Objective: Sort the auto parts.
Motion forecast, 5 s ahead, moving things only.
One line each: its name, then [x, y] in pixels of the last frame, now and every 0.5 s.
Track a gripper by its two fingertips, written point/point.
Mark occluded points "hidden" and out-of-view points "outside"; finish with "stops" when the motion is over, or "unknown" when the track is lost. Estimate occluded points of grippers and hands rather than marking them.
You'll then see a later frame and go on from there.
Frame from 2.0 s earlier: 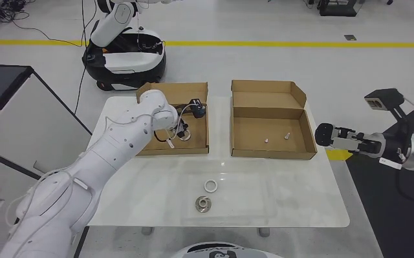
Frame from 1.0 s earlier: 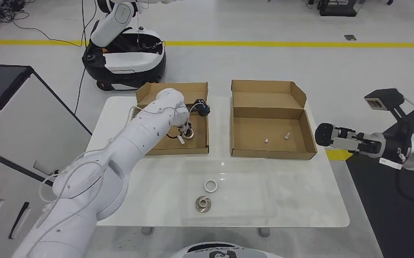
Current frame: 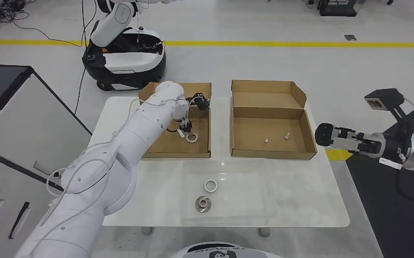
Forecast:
robot's left gripper: [177, 111]/[192, 137] [180, 105]/[193, 133] [187, 119]/[198, 153] [190, 134]/[196, 172] [194, 140]/[196, 180] [195, 144]/[196, 185] [195, 144]/[195, 185] [210, 157]/[209, 201] [218, 163]/[219, 206] [218, 172]/[219, 200] [212, 173]/[214, 193]

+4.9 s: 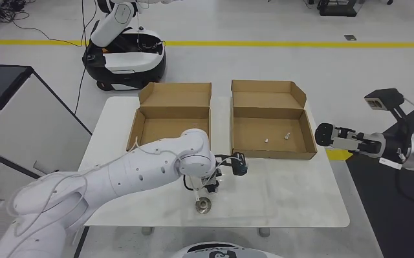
white ring: [211, 186] [211, 186] [211, 186] [211, 186] [212, 190] [213, 191] [215, 186] [217, 177] [234, 170] [232, 168] [223, 150]
robot's left gripper: [213, 173]/[215, 194] [210, 173]/[211, 191] [210, 173]/[209, 190] [211, 176]/[210, 191] [212, 179]/[211, 193] [212, 183]/[212, 191] [216, 184]/[216, 185] [218, 175]/[218, 176] [235, 165]/[235, 166] [237, 162]/[236, 162] [230, 141]/[229, 142]

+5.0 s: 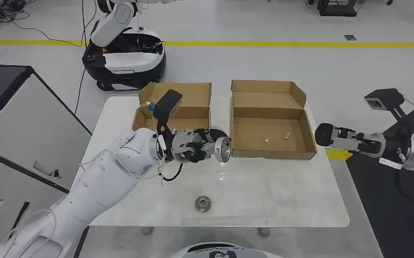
white ring: [223, 150] [218, 144] [217, 144] [213, 140] [181, 129] [142, 135] [170, 140] [144, 136] [163, 134] [202, 106] [222, 90]
robot's left gripper: [230, 141]/[229, 142] [225, 136]/[225, 136] [225, 136]/[225, 136] [221, 132]/[221, 132] [194, 119]/[193, 119] [158, 124]/[157, 125] [189, 133]/[189, 134] [157, 123]/[156, 124] [168, 129]/[167, 129] [212, 102]/[211, 102] [229, 80]/[229, 80]

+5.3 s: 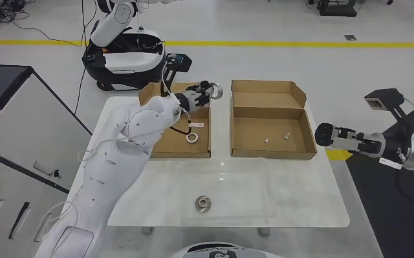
white ring: [215, 92] [190, 105] [177, 117] [173, 129] [173, 134] [176, 135] hidden hidden hidden hidden [176, 135]
robot's left gripper: [212, 89]/[212, 89] [187, 106]/[188, 106] [169, 120]/[170, 120] [165, 132]/[166, 132] [169, 134]/[170, 134] [156, 119]/[184, 130] [164, 118]/[194, 139] [195, 135]/[217, 167] [208, 153]/[221, 191] [204, 169]/[212, 210] [211, 172]/[214, 215]

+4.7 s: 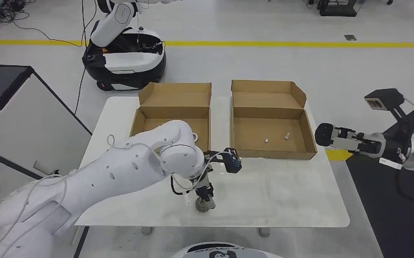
metal flange hub: [203, 204] [203, 204] [203, 199] [203, 196] [203, 195] [203, 198] [203, 204] [203, 204] [203, 204] [205, 201] [212, 197]
robot's left gripper: [204, 169]/[212, 210] [211, 176]/[210, 220] [210, 180]/[209, 217] [218, 187]/[216, 222] [214, 164]/[213, 198] [209, 172]/[208, 205] [212, 181]/[210, 213] [206, 185]/[206, 213] [203, 190]/[204, 212] [203, 194]/[203, 206] [212, 190]/[213, 201]

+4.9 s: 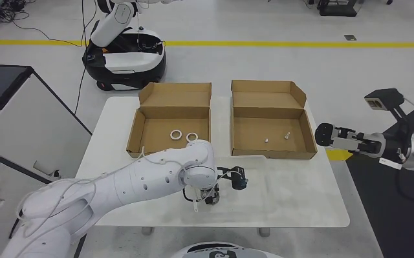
metal flange hub: [212, 197] [213, 197] [216, 195] [219, 194] [222, 193] [229, 188] [234, 182] [238, 175] [228, 160] [221, 153] [189, 139]
robot's left gripper: [211, 192]/[211, 201] [213, 187]/[214, 203] [213, 188]/[214, 203] [212, 191]/[212, 199] [221, 187]/[222, 195] [233, 183]/[233, 192] [235, 178]/[236, 187] [237, 169]/[235, 178] [229, 153]/[223, 164] [221, 143]/[214, 153] [193, 129]/[182, 139]

